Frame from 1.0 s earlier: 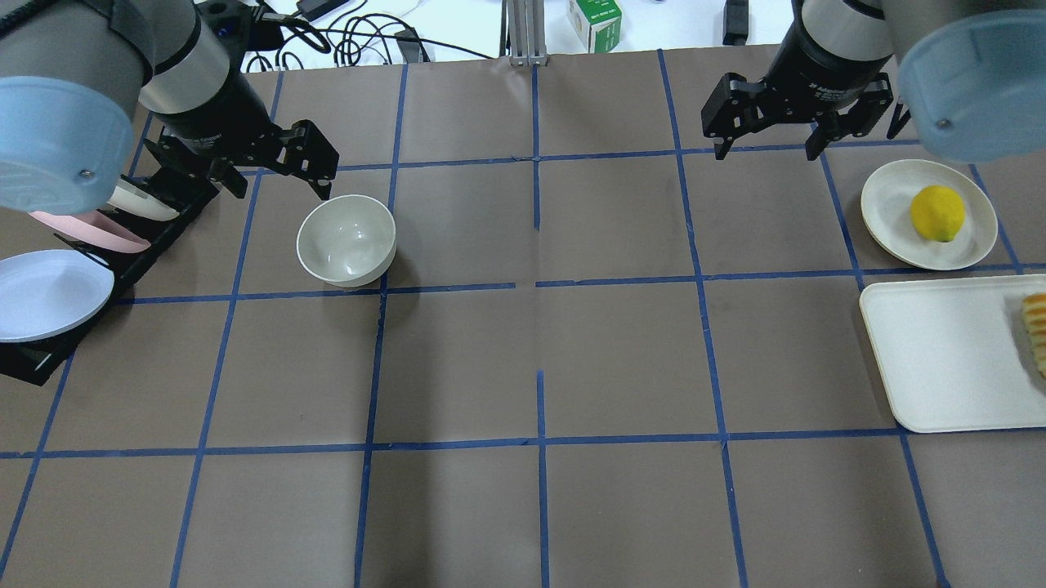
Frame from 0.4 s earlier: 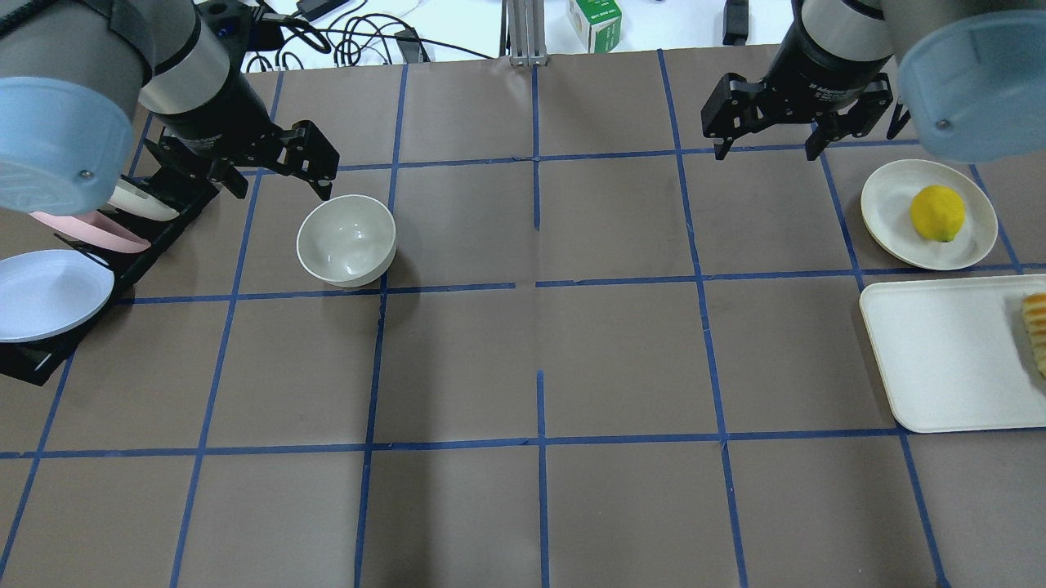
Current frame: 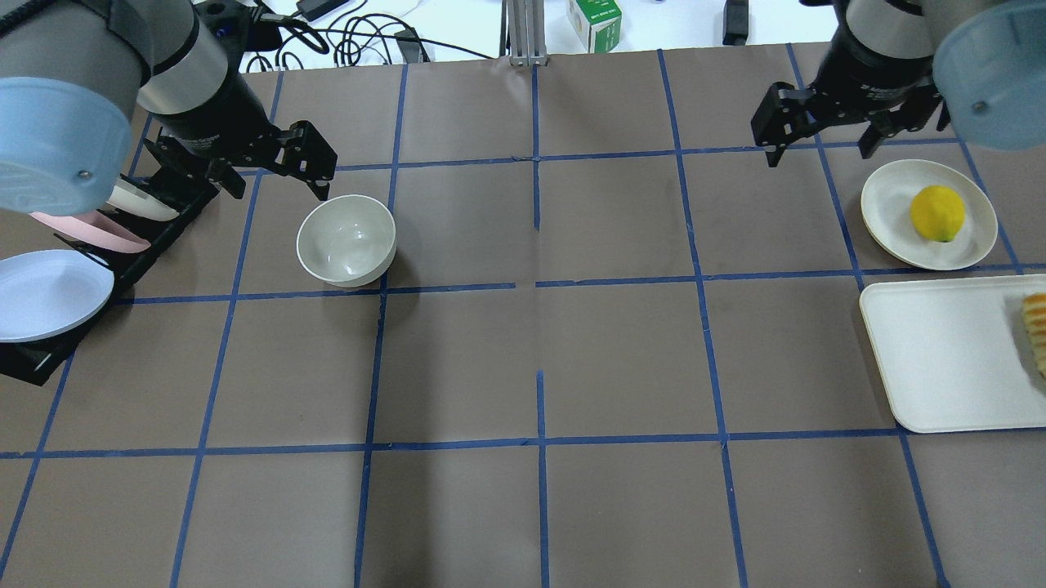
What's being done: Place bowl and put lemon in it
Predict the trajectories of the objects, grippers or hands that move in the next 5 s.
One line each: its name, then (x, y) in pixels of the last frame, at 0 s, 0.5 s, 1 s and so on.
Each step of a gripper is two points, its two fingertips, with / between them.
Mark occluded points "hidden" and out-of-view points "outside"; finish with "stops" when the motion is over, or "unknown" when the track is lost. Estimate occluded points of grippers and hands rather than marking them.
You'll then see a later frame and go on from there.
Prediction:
white bowl: (346, 240) (346, 240) (346, 240) (346, 240) (346, 240) (346, 240) (354, 232) (367, 216) (450, 212) (524, 239) (541, 272)
yellow lemon: (938, 212) (938, 212) (938, 212) (938, 212) (938, 212) (938, 212) (945, 200) (958, 178) (909, 154) (806, 146) (758, 156)
robot's left gripper: (247, 192)/(323, 193) (242, 193)/(318, 193) (221, 201)/(293, 197) (215, 215)/(279, 205) (253, 234)/(309, 225) (282, 248)/(320, 241) (308, 245)/(308, 245) (320, 225)/(320, 225) (418, 226)/(418, 226) (490, 259)/(490, 259) (495, 288)/(495, 288)
robot's right gripper: (773, 160)/(858, 154) (941, 169)/(1025, 162) (1011, 179)/outside (954, 203)/(1014, 195) (920, 222)/(973, 216) (917, 224)/(960, 219) (922, 215)/(954, 211) (937, 179)/(977, 175) (871, 161)/(919, 157) (739, 160)/(789, 158) (719, 167)/(769, 165)

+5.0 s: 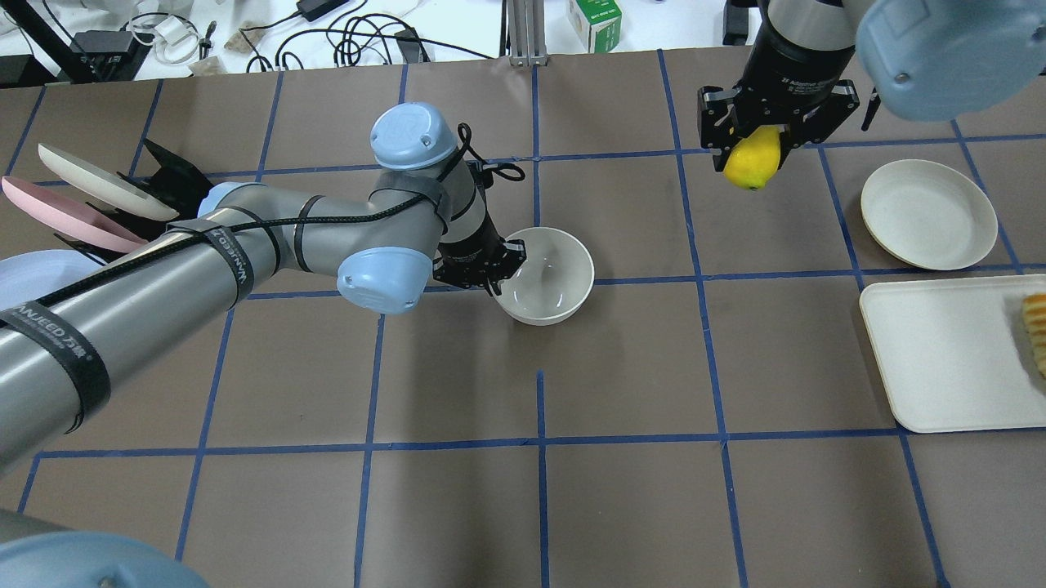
yellow lemon: (753, 157) (749, 156) (726, 155) (610, 199) (547, 248) (539, 282) stops
robot's left gripper: (495, 289)/(495, 289) (480, 282)/(501, 277) (400, 233)/(460, 223) (337, 210)/(405, 211) (312, 210)/(384, 211) (309, 220)/(382, 220) (297, 216)/(371, 215) (278, 218)/(354, 215) (274, 220)/(350, 217) stops
robot's right gripper: (719, 167)/(768, 165) (718, 167)/(768, 165) (697, 163)/(744, 162) (584, 205)/(624, 204) (521, 253)/(559, 252) (522, 289)/(558, 288) (523, 298)/(559, 298) (509, 292)/(565, 291) (522, 256)/(586, 256) (639, 211)/(720, 213) (705, 200)/(789, 202)

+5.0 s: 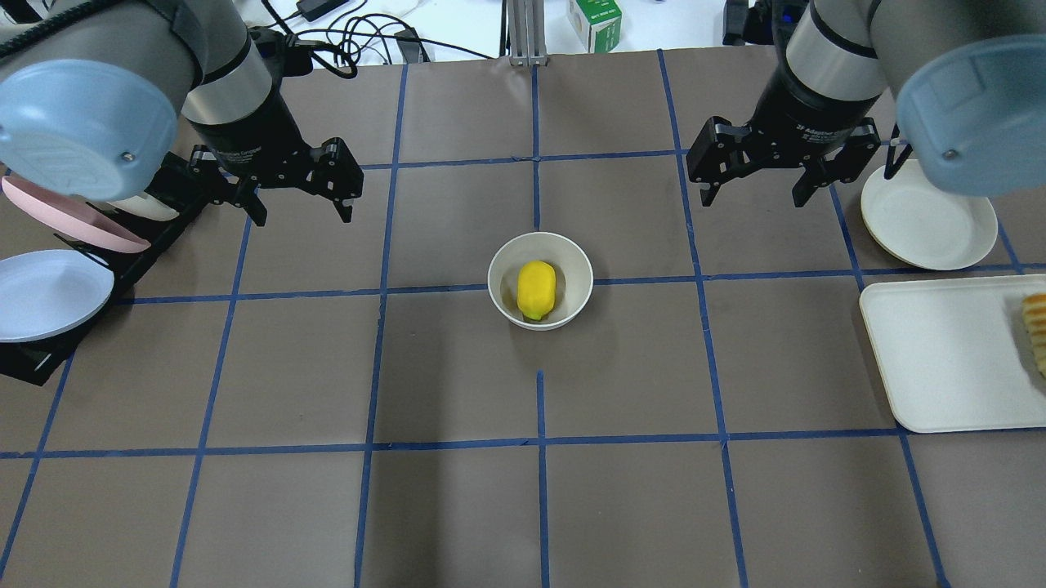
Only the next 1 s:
robot's left gripper: (268, 220)/(346, 216) (257, 210)/(337, 205) (224, 208)/(307, 201)
robot's right gripper: (706, 200)/(790, 201) (722, 197)/(808, 196) (726, 199)/(811, 197)

